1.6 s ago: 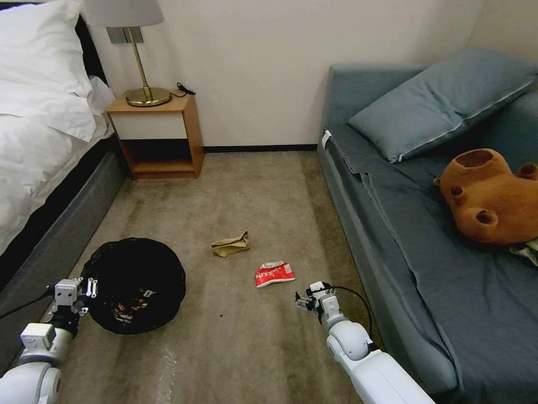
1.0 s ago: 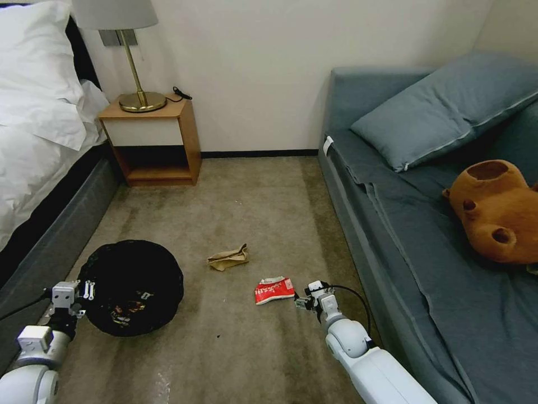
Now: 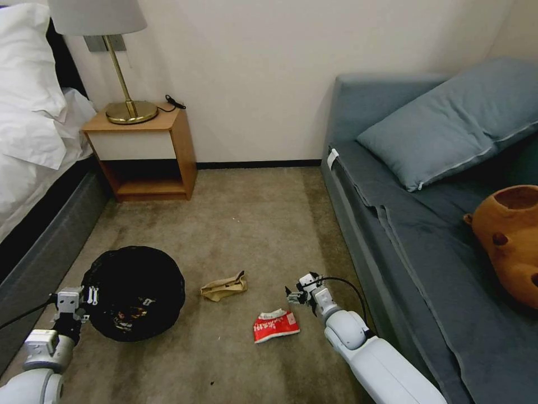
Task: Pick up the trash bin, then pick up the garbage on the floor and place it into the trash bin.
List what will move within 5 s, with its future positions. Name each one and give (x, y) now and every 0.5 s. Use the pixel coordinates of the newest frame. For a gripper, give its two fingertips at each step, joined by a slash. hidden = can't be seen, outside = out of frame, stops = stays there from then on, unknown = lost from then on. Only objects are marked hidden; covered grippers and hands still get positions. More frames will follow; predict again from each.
trash bin with black liner: (134, 293) (136, 298) (136, 302) (139, 302) (140, 305) (140, 305) (140, 306) (141, 305) (148, 301) (155, 295) (161, 292)
red and white wrapper: (276, 326) (276, 343) (277, 353) (277, 353) (277, 353) (276, 345) (276, 338) (280, 318) (273, 282) (238, 259) (173, 265)
crumpled brown paper bag: (224, 287) (223, 300) (222, 308) stops
robot's left gripper: (95, 274)/(97, 274) (101, 278)/(103, 278) (98, 282)/(100, 283) (103, 284)/(105, 284) (107, 289)/(109, 289) (107, 290)/(109, 290) (107, 290)/(109, 290) (108, 289)/(110, 289) (112, 283)/(114, 283) (116, 275)/(118, 275) (125, 273)/(126, 273)
robot's right gripper: (309, 273)/(285, 287) (289, 282)/(271, 306) (280, 298)/(273, 329) (283, 305)/(280, 338) (282, 323)/(280, 356) (285, 322)/(283, 348) (283, 322)/(282, 334) (285, 317)/(285, 317) (285, 276)/(285, 276) (253, 252)/(253, 252) (192, 251)/(192, 251)

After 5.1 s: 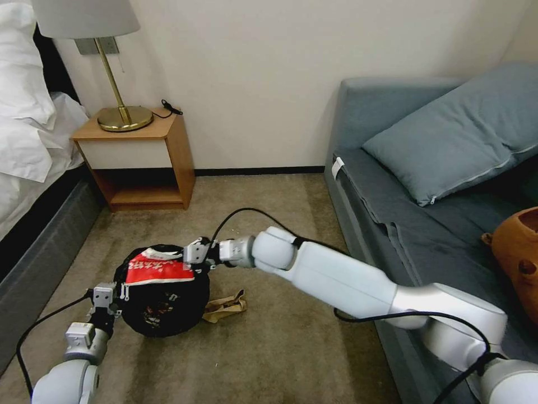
trash bin with black liner: (162, 291) (162, 289) (162, 290) (148, 289) (135, 283) (133, 285) (132, 286) (130, 287) (129, 286) stops
red and white wrapper: (158, 267) (165, 281) (170, 288) (153, 289) (142, 283) (141, 285) (139, 286) (138, 287) (137, 286) stops
crumpled brown paper bag: (222, 308) (222, 308) (222, 308) (222, 308) (222, 308) (222, 308) (222, 308) (222, 305) (221, 299) (221, 293) (230, 274)
robot's left gripper: (126, 271)/(128, 272) (127, 269)/(129, 269) (127, 270)/(128, 270) (110, 269)/(112, 270) (96, 264)/(98, 265) (93, 267)/(95, 267) (91, 267)/(93, 267) (88, 269)/(90, 269) (87, 270)/(89, 270) (88, 270)/(90, 270) (85, 266)/(87, 266)
robot's right gripper: (177, 256)/(177, 257) (174, 273)/(174, 278) (176, 268)/(173, 293) (208, 241)/(205, 274) (227, 257)/(224, 286) (213, 288)/(210, 320) (216, 287)/(212, 316) (229, 288)/(226, 317) (235, 294)/(233, 313) (231, 302)/(231, 305) (238, 283)/(238, 283)

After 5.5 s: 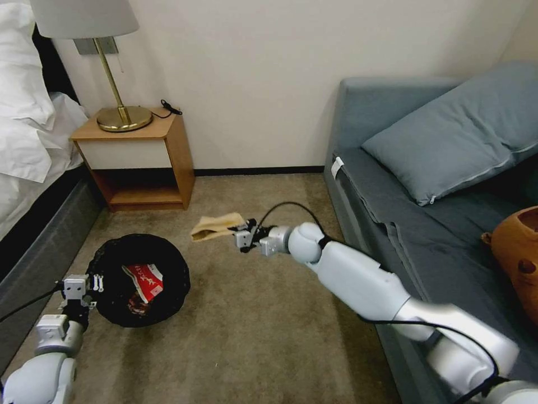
trash bin with black liner: (139, 280) (149, 279) (151, 276) (149, 272) (142, 266) (134, 260) (122, 262) (111, 271) (107, 276) stops
red and white wrapper: (145, 281) (153, 283) (156, 281) (156, 278) (150, 272) (144, 266) (136, 267) hidden hidden hidden hidden
crumpled brown paper bag: (217, 226) (170, 244) (162, 261) (156, 270) (153, 266) (149, 261) (131, 263) (122, 267) stops
robot's left gripper: (96, 263)/(98, 263) (110, 266)/(112, 266) (113, 261)/(115, 261) (114, 262)/(116, 262) (112, 260)/(114, 260) (95, 258)/(96, 257) (76, 275)/(77, 274) (68, 282)/(74, 275) (51, 292)/(72, 270) (40, 257)/(84, 244) (110, 235)/(147, 233)
robot's right gripper: (232, 235)/(232, 235) (187, 244)/(187, 245) (175, 261)/(175, 262) (171, 259)/(175, 276) (166, 234)/(169, 268) (201, 176)/(192, 210) (229, 191)/(218, 222) (230, 202)/(219, 233) (230, 205)/(218, 236) (251, 209)/(228, 231) (270, 223)/(243, 232)

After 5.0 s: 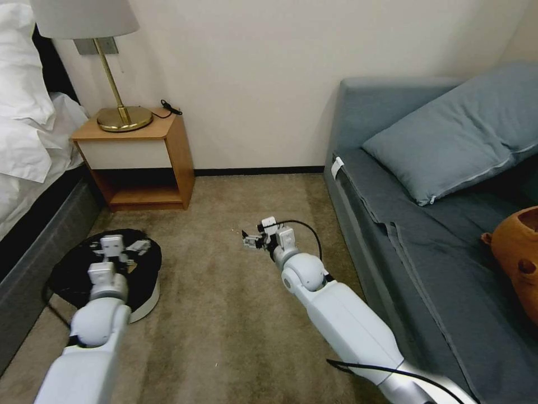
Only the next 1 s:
robot's left gripper: (110, 235)/(147, 233) (148, 234)/(182, 236) (147, 235)/(181, 236)

